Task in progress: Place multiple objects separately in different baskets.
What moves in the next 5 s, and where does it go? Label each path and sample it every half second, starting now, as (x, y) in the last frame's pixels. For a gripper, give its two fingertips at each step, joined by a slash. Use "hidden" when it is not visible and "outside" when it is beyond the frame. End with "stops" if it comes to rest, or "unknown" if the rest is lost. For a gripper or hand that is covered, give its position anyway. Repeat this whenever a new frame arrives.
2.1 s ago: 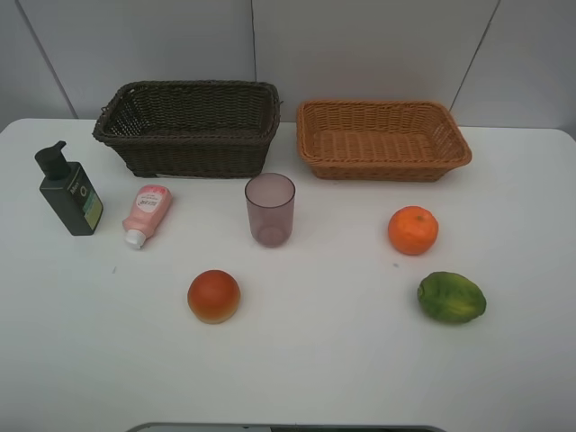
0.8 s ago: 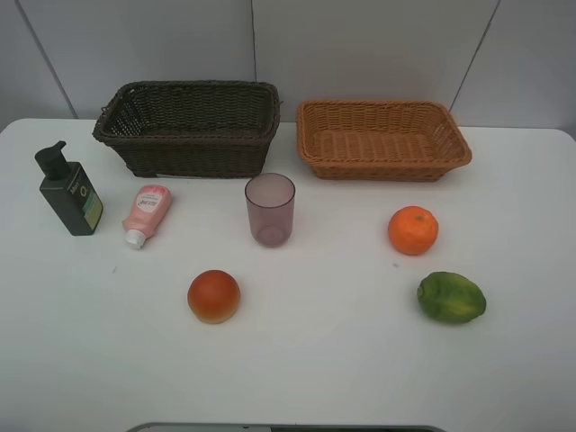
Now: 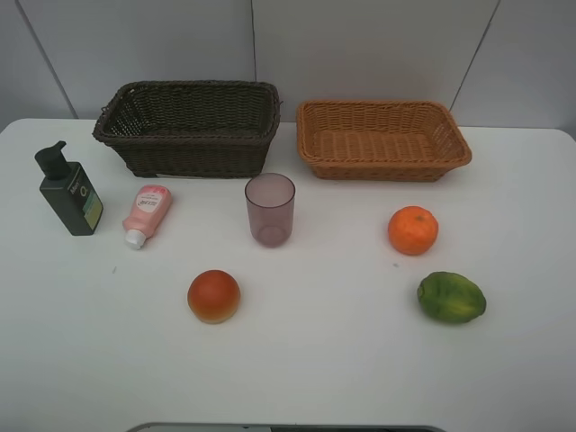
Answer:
orange: (413, 230) (413, 230) (413, 230) (413, 230) (413, 230) (413, 230) (413, 230) (413, 230) (413, 230) (413, 230) (417, 215)
black gripper: outside outside outside (493, 172)/(562, 183) (457, 183)/(524, 194) (411, 198)/(476, 207) (388, 213)/(451, 222) (381, 227)/(442, 236) (381, 236)/(437, 244) (384, 238)/(434, 246) (387, 225)/(438, 227)

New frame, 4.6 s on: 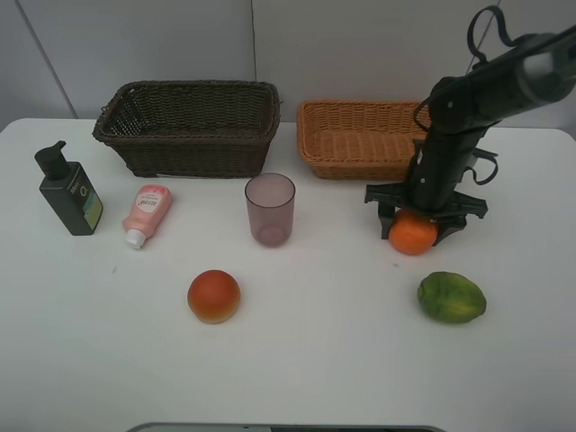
orange: (413, 230) (418, 211) (422, 191) (413, 115) (400, 120) (392, 137) (386, 137) stops
black gripper: (384, 239)/(434, 246) (387, 221)/(440, 223) (391, 204)/(445, 200) (383, 130)/(438, 116) (374, 131)/(421, 122) (369, 143)/(413, 137) (367, 139)/(413, 135) (376, 136)/(429, 130) (413, 184)/(458, 179) (447, 268)/(477, 252) (449, 316)/(473, 275)

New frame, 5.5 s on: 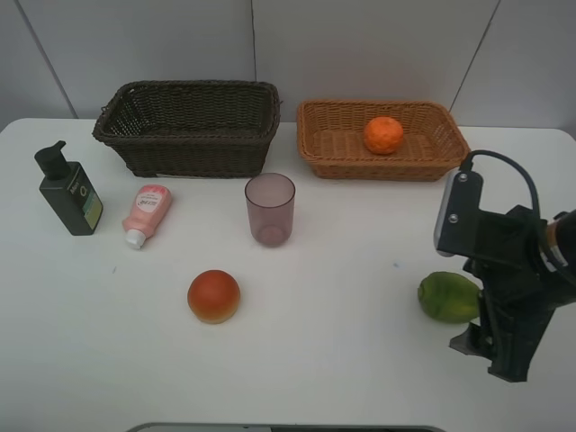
green lime: (451, 297) (451, 297) (451, 297) (451, 297) (451, 297) (448, 298) (447, 295) (437, 262) (413, 166) (412, 111) (416, 117)
black gripper: (452, 345)/(466, 290) (442, 336)/(460, 285) (436, 329)/(456, 281) (433, 324)/(455, 278) (423, 335)/(446, 285) (419, 323)/(444, 288) (417, 320)/(443, 285) (406, 283)/(437, 252) (378, 173)/(431, 154) (382, 115)/(435, 103) (389, 118)/(438, 109)

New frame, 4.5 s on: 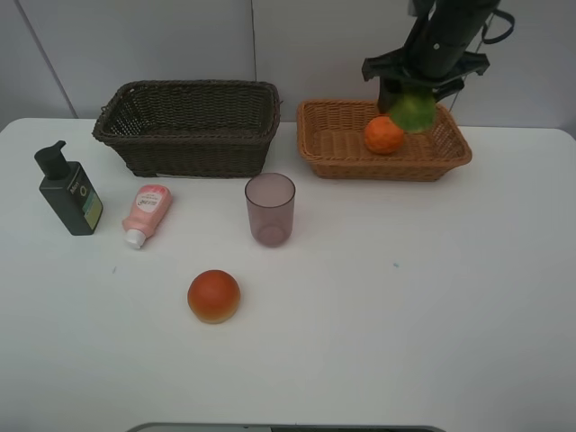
green lime: (412, 109) (416, 118) (420, 127) (424, 136) (419, 137) stops
black gripper: (383, 112)/(436, 101) (389, 118)/(439, 110) (396, 124)/(442, 119) (403, 129)/(444, 127) (391, 119)/(443, 119) (373, 112)/(436, 111) (314, 156)/(385, 140) (271, 190)/(344, 164) (249, 235)/(297, 219) (242, 279)/(264, 262) (247, 313)/(255, 273)

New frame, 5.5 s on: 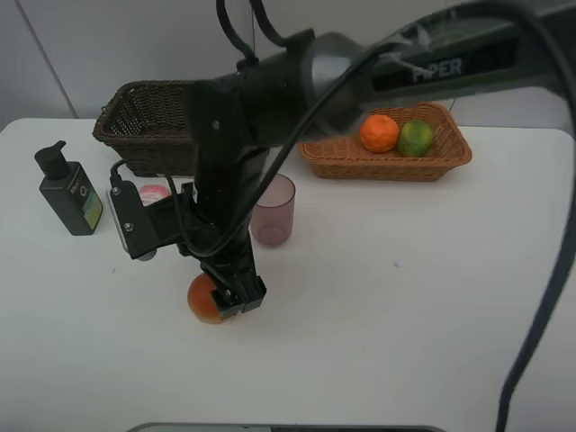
round reddish-brown bun: (213, 296) (213, 296) (213, 296) (211, 295) (229, 263) (252, 223) (275, 184) (346, 134) (371, 109) (349, 121) (341, 136)
black gripper: (221, 314)/(227, 272) (220, 314)/(220, 272) (225, 321)/(219, 275) (221, 313)/(214, 278) (232, 279)/(235, 248) (248, 238)/(263, 210) (264, 197)/(290, 172) (329, 142)/(369, 127) (353, 114)/(395, 107) (333, 122)/(370, 118) (324, 127)/(365, 123)

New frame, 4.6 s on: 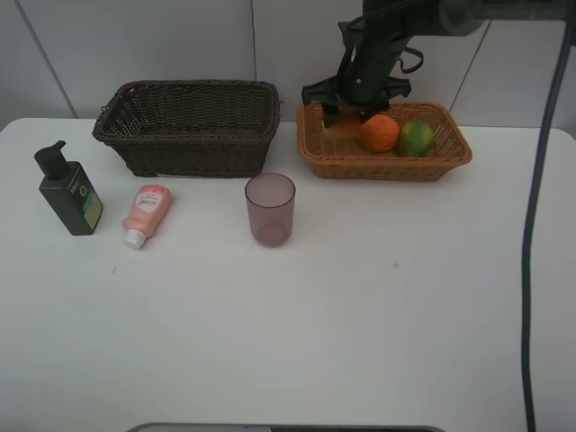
round reddish-brown bun: (343, 125) (341, 141) (329, 134) stops
black gripper: (327, 126)/(364, 122) (323, 127)/(366, 123) (328, 114)/(382, 109) (417, 136)/(485, 137) outside outside outside outside outside outside outside

